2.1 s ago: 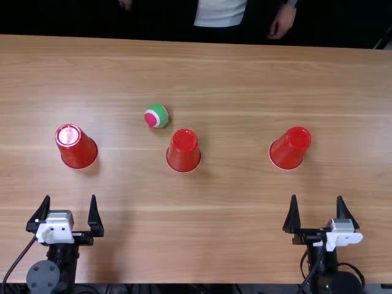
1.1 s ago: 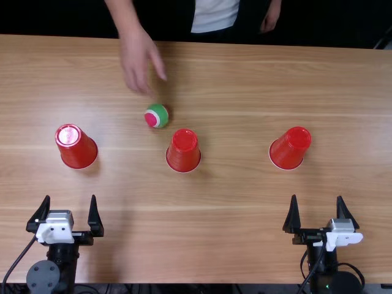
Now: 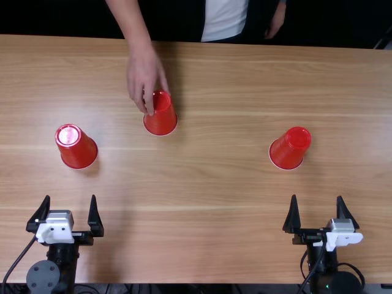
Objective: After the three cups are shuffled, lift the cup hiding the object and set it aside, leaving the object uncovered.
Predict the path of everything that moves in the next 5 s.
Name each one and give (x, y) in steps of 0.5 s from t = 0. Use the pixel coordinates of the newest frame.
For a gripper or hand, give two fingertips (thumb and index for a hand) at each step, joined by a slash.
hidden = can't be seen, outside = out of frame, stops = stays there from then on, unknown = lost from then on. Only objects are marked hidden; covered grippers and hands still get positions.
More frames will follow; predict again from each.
red plastic cup: (160, 113) (180, 139) (183, 147) (169, 146) (128, 141) (87, 137) (88, 137) (88, 137) (100, 137) (192, 138) (284, 140)
red plastic cup: (77, 146) (77, 146) (77, 147) (92, 148) (137, 146) (182, 145) (186, 147) stops
red plastic cup: (290, 148) (290, 148) (290, 148) (290, 148) (290, 148) (290, 148) (290, 148) (289, 149) (276, 154) (184, 145) (93, 135)
hand on the left: (168, 94)/(151, 115) (188, 114)/(170, 136) (148, 114)/(132, 133) (97, 117)/(89, 133) (142, 121)/(135, 134) (186, 124)/(181, 135) (158, 66)/(169, 90) (97, 70)/(93, 83) (104, 105)/(96, 126) (182, 115)/(191, 130) (259, 124)/(285, 135)
hand on the right: (268, 32)/(265, 38) (273, 27)/(269, 34) (243, 57)/(239, 69) (174, 106)/(170, 128) (132, 102)/(124, 123) (90, 98)/(79, 119) (139, 69)/(129, 83) (261, 70)/(264, 85) (270, 111)/(277, 137) (183, 98)/(181, 130) (96, 85)/(85, 123)

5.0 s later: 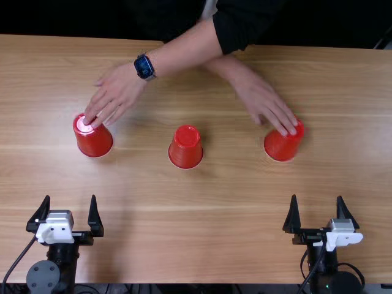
red plastic cup: (284, 140) (290, 145) stops
hand on the left: (259, 124)/(285, 135) (259, 123)/(284, 134) (166, 29)/(162, 41) (102, 7)/(97, 14) (141, 5)/(137, 8) (145, 7)/(138, 11) (141, 17)/(138, 23) (139, 26)/(139, 34) (144, 25)/(143, 32) (140, 21)/(137, 29) (139, 19)/(137, 27)
hand on the right: (96, 85)/(85, 123) (103, 83)/(88, 113) (224, 39)/(219, 45) outside (279, 42)/(284, 45) (298, 37)/(298, 42) (281, 31)/(277, 39) (266, 27)/(260, 36) (269, 32)/(271, 36) (267, 25)/(265, 31) (267, 23)/(265, 28)
robot's left gripper: (51, 195)/(94, 195) (51, 195)/(94, 195) (51, 195)/(94, 195) (52, 195)/(94, 195) (53, 195)/(97, 199) (13, 178)/(69, 177) (26, 171)/(78, 174) (33, 169)/(82, 172) (42, 172)/(88, 174) stops
robot's right gripper: (294, 194)/(338, 195) (294, 194)/(338, 195) (294, 194)/(338, 195) (295, 194)/(338, 195) (308, 193)/(354, 197) (334, 178)/(387, 185) (324, 166)/(373, 171) (307, 166)/(354, 166) (299, 164)/(342, 164) (295, 150)/(336, 151) (287, 133)/(326, 133)

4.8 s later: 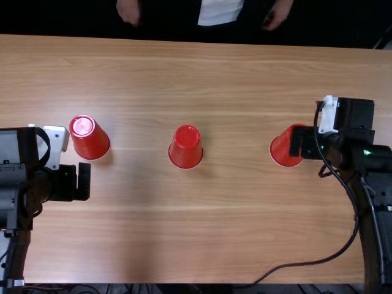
red plastic cup: (290, 145) (289, 145) (289, 146) (291, 145) (307, 138) (322, 132) (328, 150) (332, 174) (334, 189) stops
hand on the left: (138, 18)/(136, 26) (140, 21)/(138, 28) (141, 23)/(139, 31) (142, 25)/(140, 33) (144, 28)/(140, 35) (145, 31)/(139, 37) (140, 24)/(138, 31) (133, 15)/(137, 23) (129, 9)/(136, 18) outside outside
hand on the right: (266, 22)/(264, 28) (267, 23)/(266, 29) (267, 25)/(267, 29) (268, 26)/(269, 31) (269, 29)/(270, 33) (269, 32)/(271, 36) (268, 32)/(270, 36) (267, 31)/(268, 35) (267, 29)/(268, 34) (268, 28)/(269, 32) (262, 29)/(263, 33)
robot's right gripper: (291, 134)/(330, 134) (283, 134)/(319, 135) (275, 139)/(310, 139) (279, 140)/(303, 140) (289, 128)/(312, 127) (307, 122)/(332, 123) (336, 156)/(360, 162) (333, 176)/(356, 183) (324, 179)/(354, 189) (330, 166)/(367, 177) (299, 138)/(341, 140)

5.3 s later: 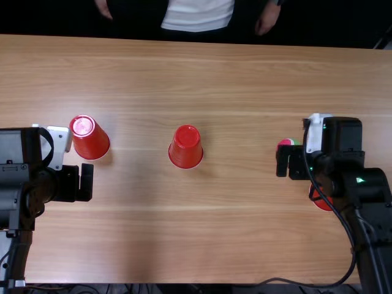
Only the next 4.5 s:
hand on the left: (108, 10)/(112, 19) (119, 32)/(113, 36) (129, 35)/(122, 38) (122, 34)/(114, 37) (140, 36)/(134, 37) (137, 33)/(132, 35) (110, 35)/(104, 37) (97, 35)/(90, 37) stops
hand on the right: (257, 31)/(258, 34) (249, 29)/(250, 34) (255, 33)/(258, 37) (248, 36)/(251, 40) (268, 39)/(273, 42) (267, 38)/(270, 42) (236, 36)/(239, 39) (222, 37)/(226, 41) (221, 34)/(226, 37) (221, 31)/(226, 34)
robot's left gripper: (46, 171)/(91, 174) (43, 174)/(89, 177) (47, 197)/(92, 201) (50, 214)/(94, 215) (51, 220)/(94, 220) (49, 199)/(93, 200) (52, 194)/(95, 196) stops
robot's right gripper: (278, 152)/(318, 151) (276, 160)/(317, 159) (282, 187)/(324, 186) (285, 199)/(328, 197) (293, 217)/(336, 217) (301, 200)/(347, 200) (292, 194)/(335, 194) stops

